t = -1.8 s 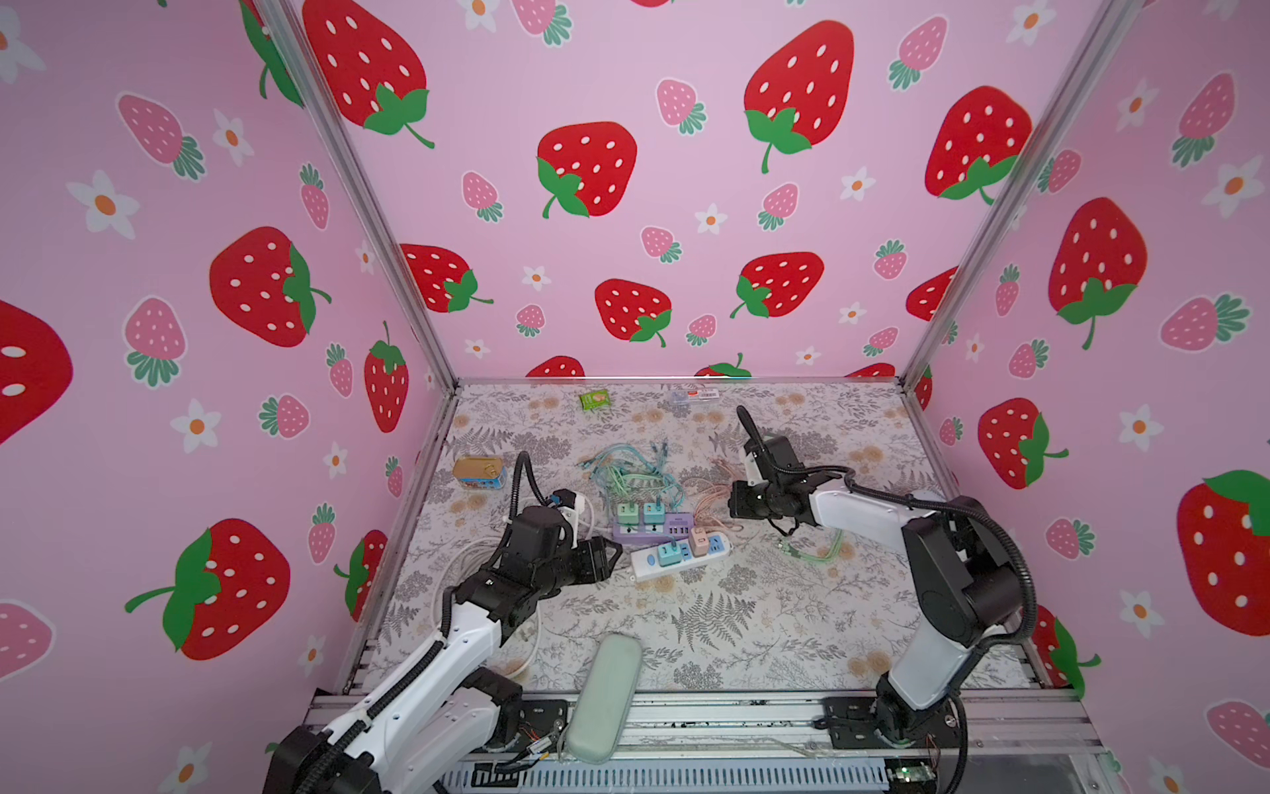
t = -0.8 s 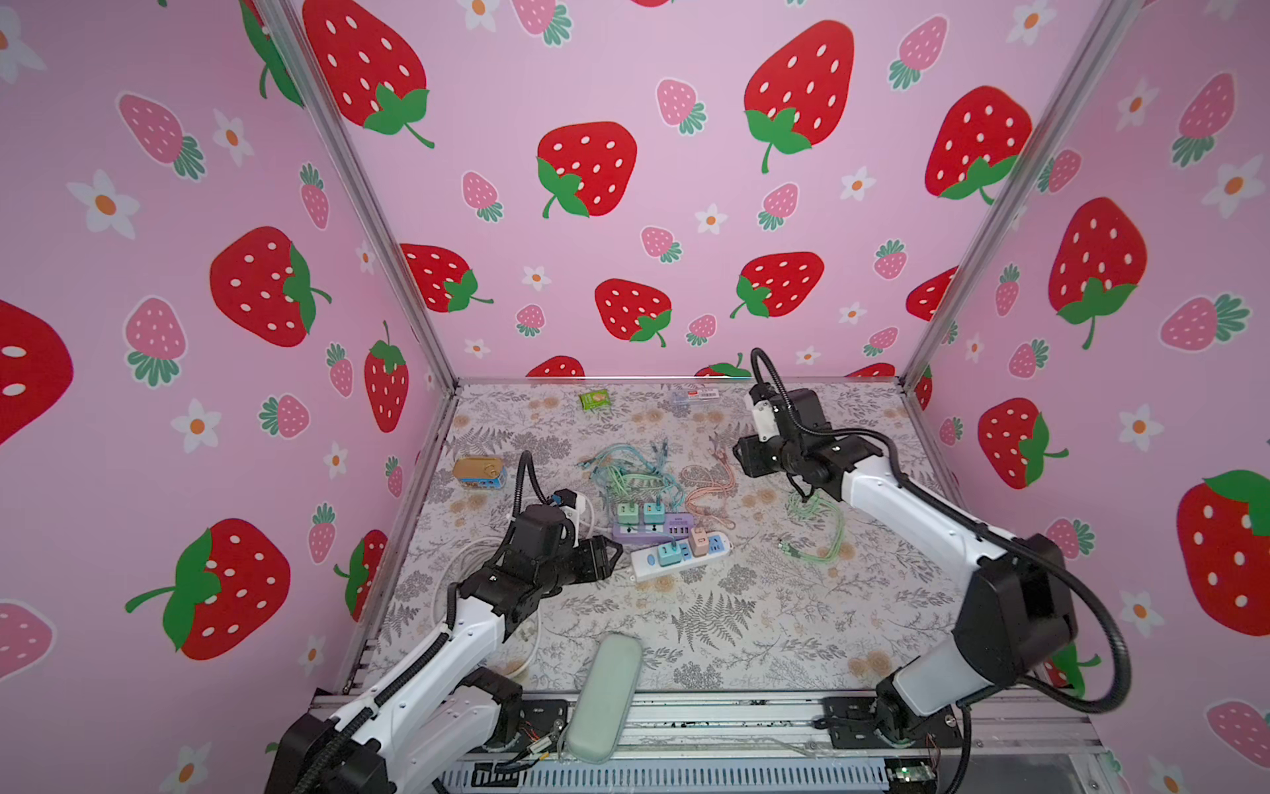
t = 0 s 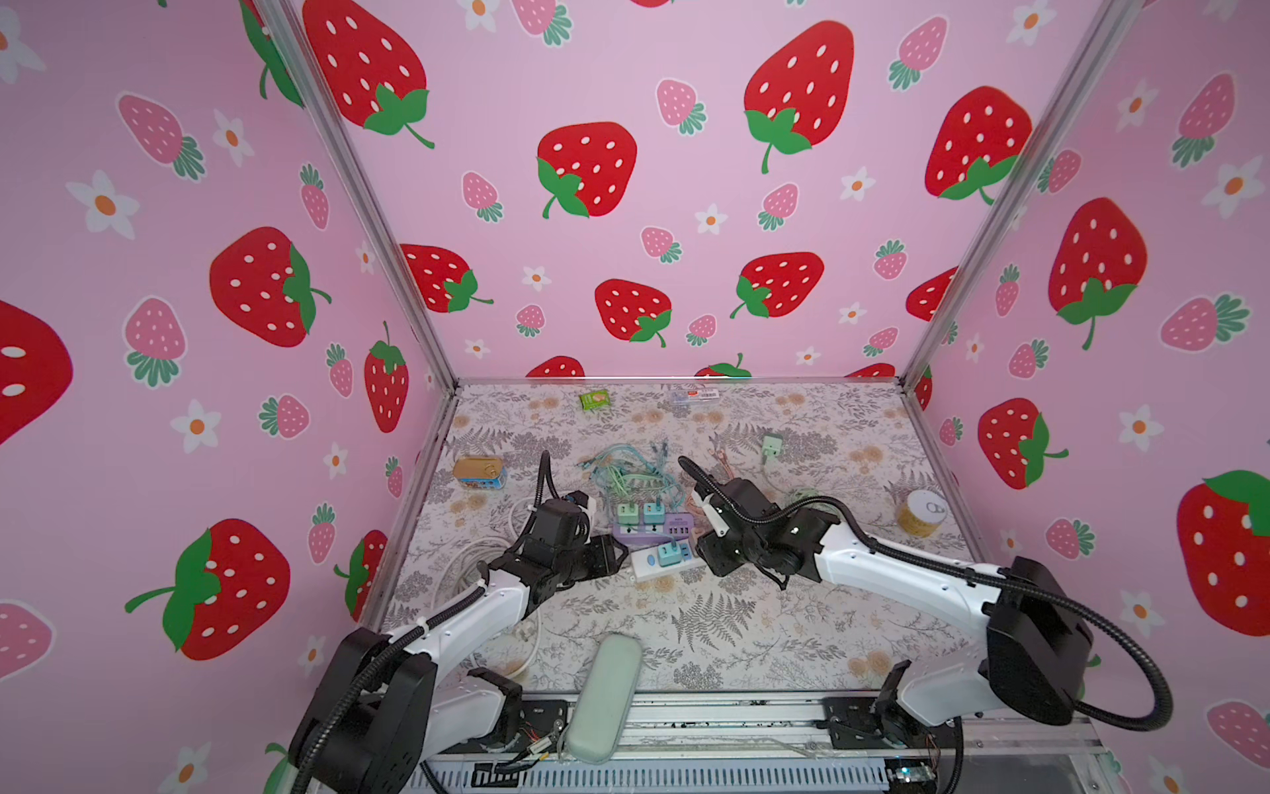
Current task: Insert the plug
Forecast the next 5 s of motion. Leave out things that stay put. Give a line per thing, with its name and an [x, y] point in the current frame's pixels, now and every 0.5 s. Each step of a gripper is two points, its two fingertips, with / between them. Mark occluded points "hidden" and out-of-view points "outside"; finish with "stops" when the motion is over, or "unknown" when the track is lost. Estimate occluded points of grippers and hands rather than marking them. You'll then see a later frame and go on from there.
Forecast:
robot's right gripper: [698, 551]/[718, 541] [694, 545]/[712, 539] [692, 538]/[703, 535] [689, 538]/[701, 535] [688, 538]/[700, 535] [685, 552]/[705, 546] [689, 564]/[722, 553] [729, 499]/[763, 495] [769, 455]/[800, 461] [757, 439]/[784, 445] [758, 447]/[781, 452]

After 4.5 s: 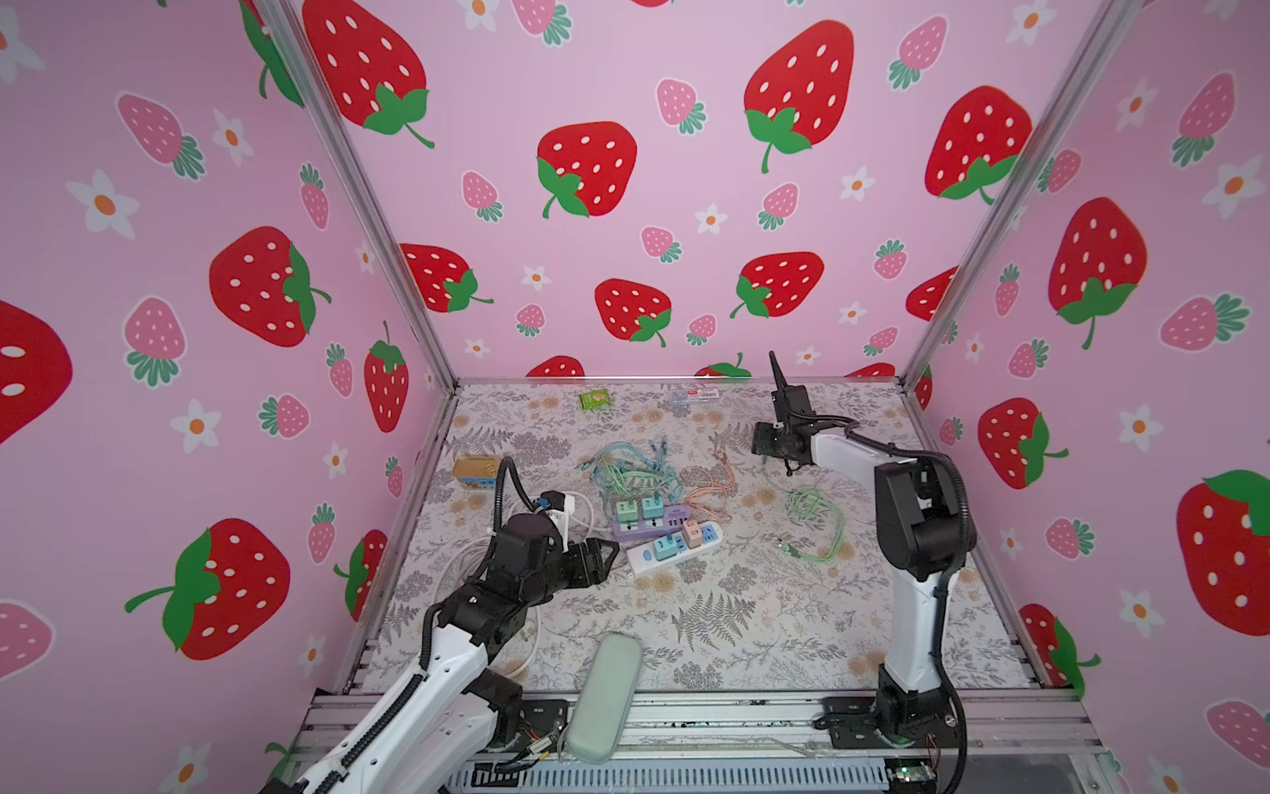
green plug: hidden hidden hidden hidden [742, 427] [704, 454] [683, 483] [670, 503] [669, 506] [673, 491] [677, 479]
robot's left gripper: [588, 549]/[617, 547] [588, 549]/[616, 546] [588, 549]/[616, 546] [588, 549]/[617, 546] [599, 525]/[628, 524] [631, 505]/[654, 508] [647, 500]/[665, 502] [655, 496]/[665, 497] [658, 497]/[665, 497] [660, 480]/[666, 482] [665, 474]/[670, 477]
robot's right gripper: [757, 439]/[784, 445] [758, 446]/[781, 452] [762, 444]/[778, 448] [758, 445]/[774, 445] [740, 435]/[755, 428] [692, 471]/[701, 454] [674, 499]/[680, 478] [663, 517]/[667, 494] [666, 522]/[674, 490] [685, 540]/[697, 508] [680, 538]/[687, 514]

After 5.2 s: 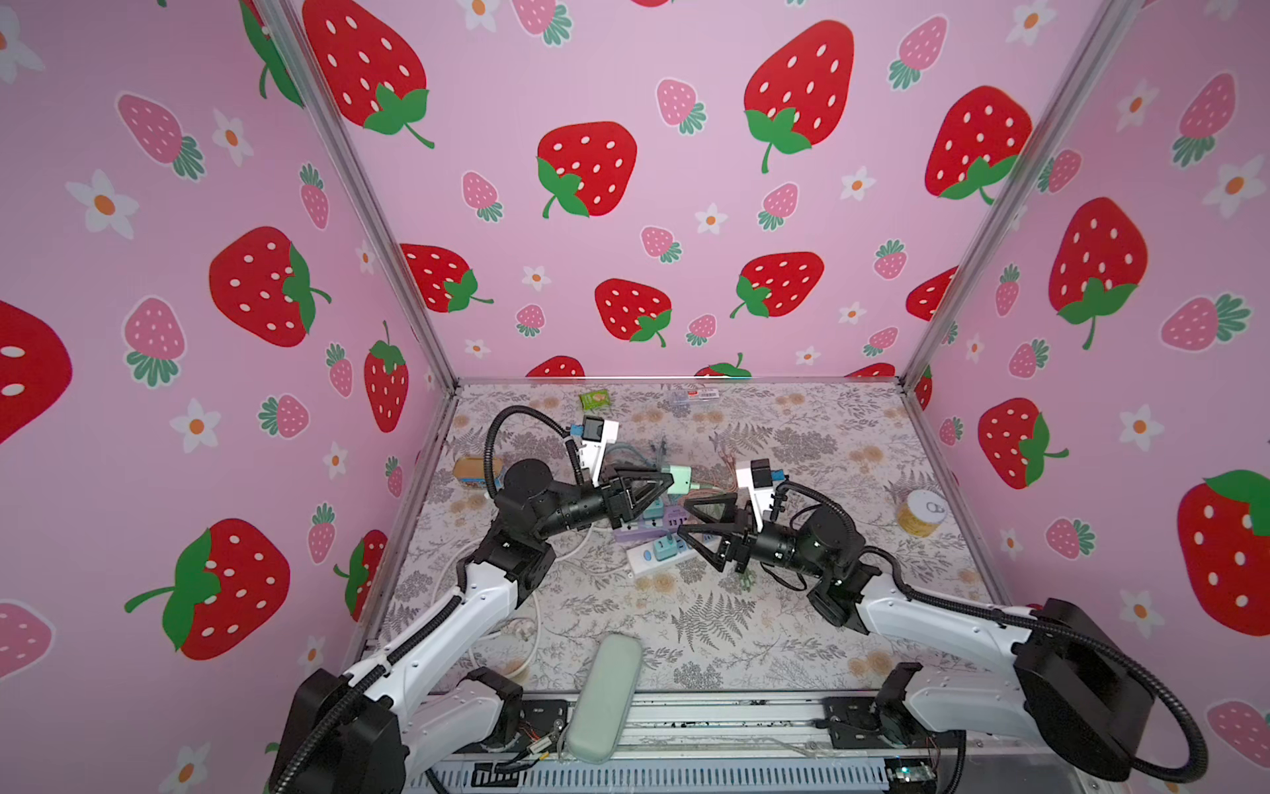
green plug: [679, 480] [680, 487] [683, 489] [685, 490] [696, 476] [723, 442] [736, 442] [746, 453] [744, 490] [756, 497] [752, 508]
robot's left gripper: [665, 475]/[670, 479] [667, 483]/[672, 488] [670, 487]/[674, 493] [672, 486]/[675, 493] [673, 488]/[678, 497] [661, 496]/[672, 508] [637, 521]/[654, 528] [617, 543]/[638, 543] [618, 563]/[636, 559] stops
robot's right gripper: [681, 527]/[685, 507] [686, 502]/[686, 488] [684, 495]/[681, 487] [683, 493]/[681, 488] [689, 492]/[689, 487] [726, 444]/[727, 437] [745, 409]/[749, 403] [741, 440]/[749, 436] [737, 493]/[745, 489] [744, 499]/[753, 494] [763, 480]/[773, 474]

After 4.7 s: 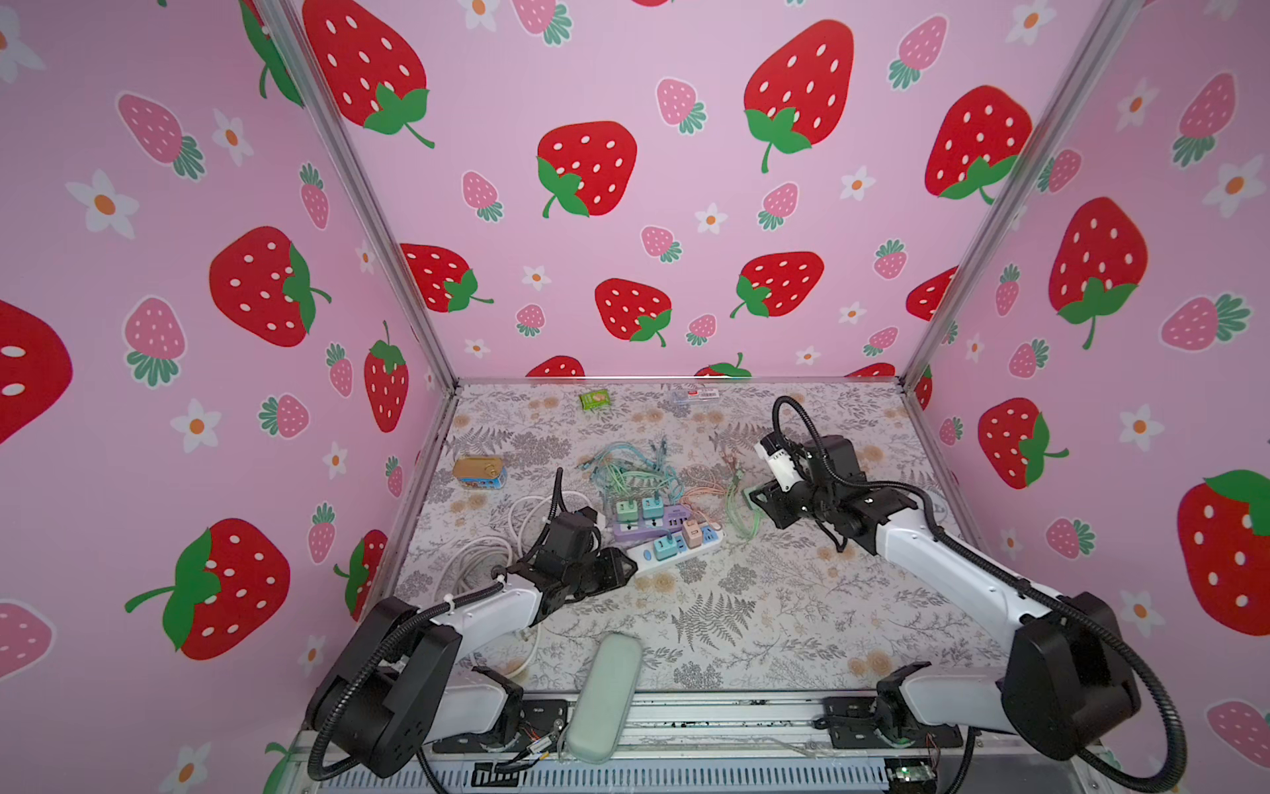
green plug: [760, 498] [746, 514] [733, 529] [735, 519] [775, 457] [775, 460] [766, 482] [758, 490] [745, 503] [732, 515] [720, 525]
robot's left gripper: [623, 572]/[636, 567] [619, 568]/[631, 563] [615, 558]/[626, 553] [612, 554]/[623, 549] [612, 552]/[623, 547] [612, 549]/[623, 544] [612, 546]/[624, 542] [615, 539]/[627, 534] [617, 539]/[629, 535] [617, 548]/[629, 542] [619, 551]/[630, 545]
robot's right gripper: [751, 497]/[761, 492] [755, 493]/[765, 487] [727, 534]/[734, 526] [726, 543]/[732, 534] [767, 463]/[775, 455] [772, 435]/[781, 427] [758, 482]/[767, 477] [751, 489]/[759, 484] [743, 508]/[749, 502] [731, 528]/[733, 518] [724, 533]/[725, 522]

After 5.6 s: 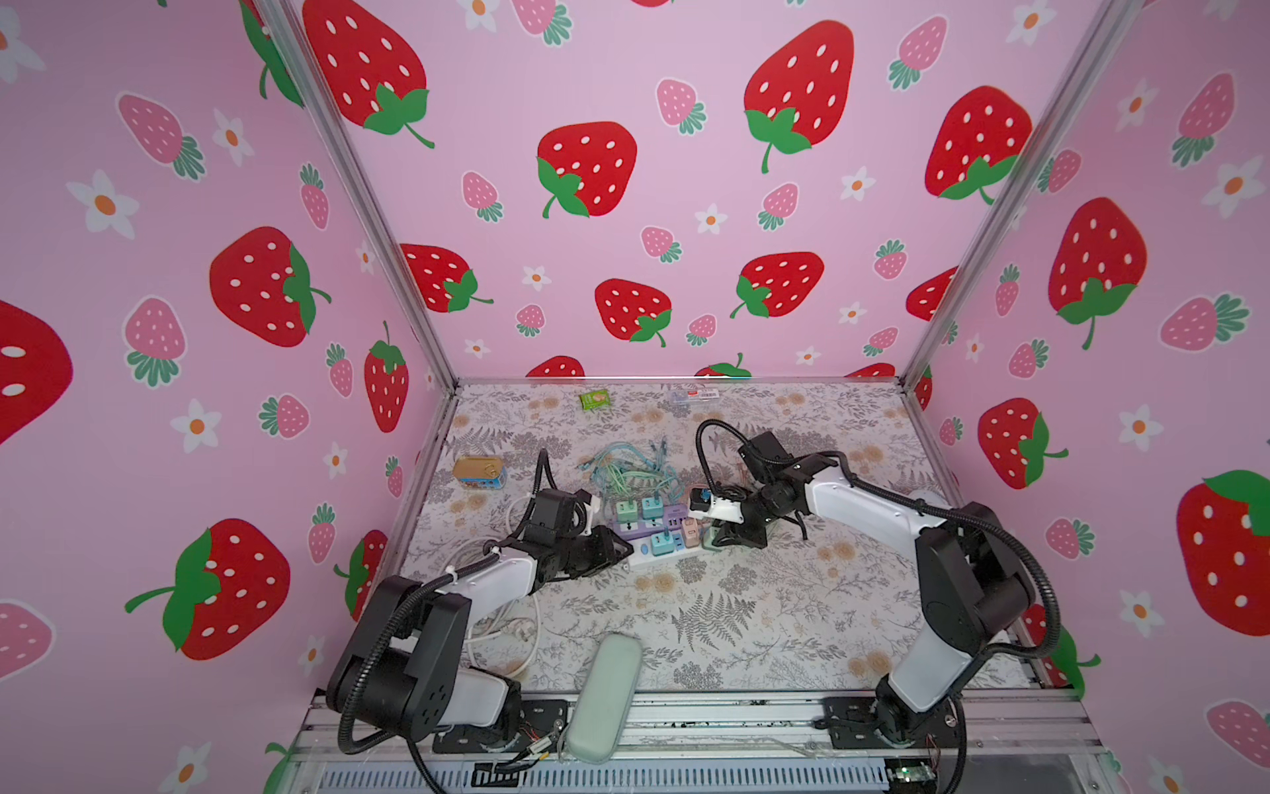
green plug: [708, 534] [707, 527] [705, 524] [704, 529] [704, 541] [707, 548] [714, 559] [740, 536] [763, 520] stops
robot's left gripper: [622, 555]/[632, 549] [622, 558]/[632, 553] [623, 559]/[632, 554] [624, 558]/[632, 553] [619, 552]/[628, 548] [621, 549]/[630, 545] [619, 533]/[631, 530] [653, 546]/[666, 546] [675, 560]/[691, 562] [690, 558]/[702, 559] [706, 552]/[711, 552]
robot's right gripper: [713, 544]/[713, 533] [712, 533]/[712, 522] [710, 532]/[710, 520] [708, 535]/[707, 523] [706, 553]/[706, 540] [708, 562]/[708, 550] [711, 569]/[711, 557] [720, 538]/[723, 525] [761, 488]/[770, 478] [760, 510]/[770, 502] [755, 513]/[765, 505]

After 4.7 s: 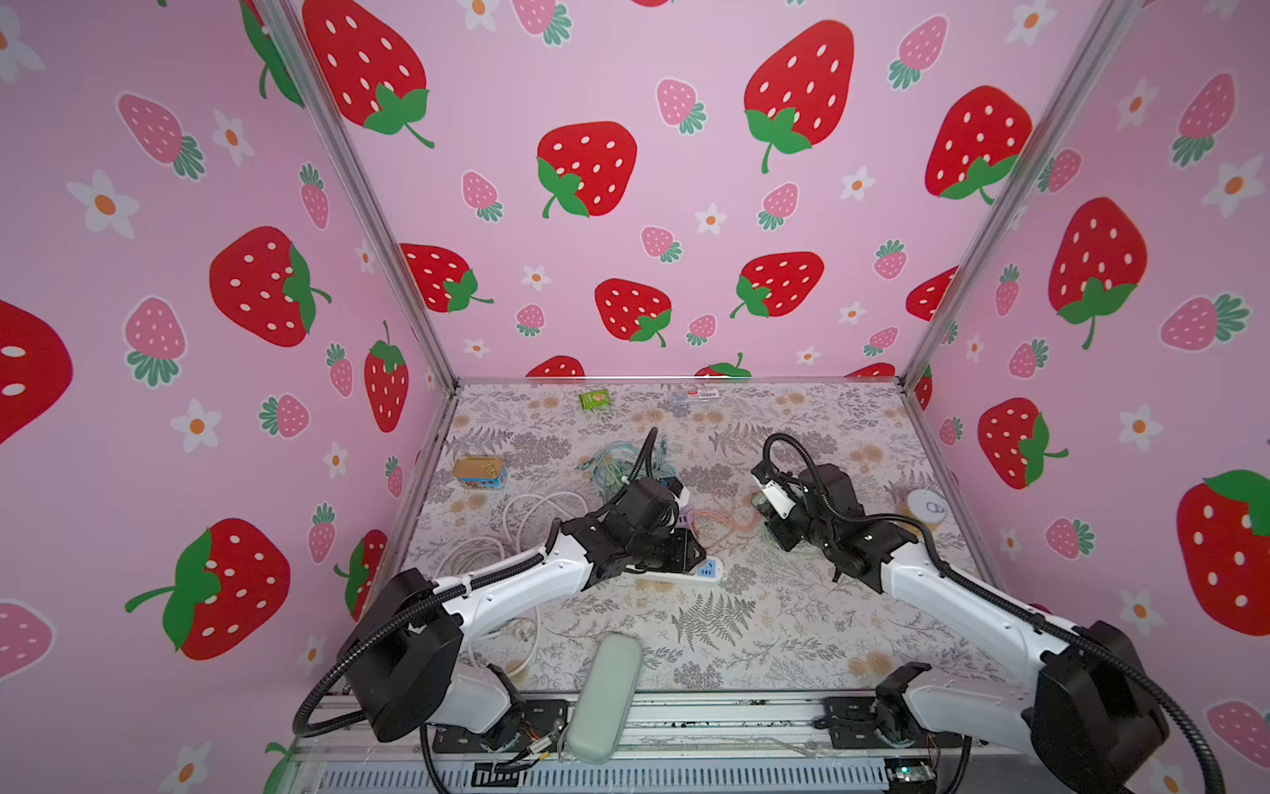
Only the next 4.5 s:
green plug: [770, 522] [761, 523] [758, 532] [767, 534] [790, 527] [813, 525] stops
robot's left gripper: [696, 555]/[706, 555] [708, 546]/[712, 545] [698, 539]/[708, 537] [686, 523]/[705, 529] [715, 534]/[728, 557] [738, 555]/[745, 579] [727, 562]/[731, 579] [721, 563]/[721, 563] stops
robot's right gripper: [759, 508]/[769, 500] [751, 518]/[760, 509] [747, 532]/[755, 524] [753, 529]/[763, 522] [779, 515]/[790, 511] [810, 504]/[822, 503] stops

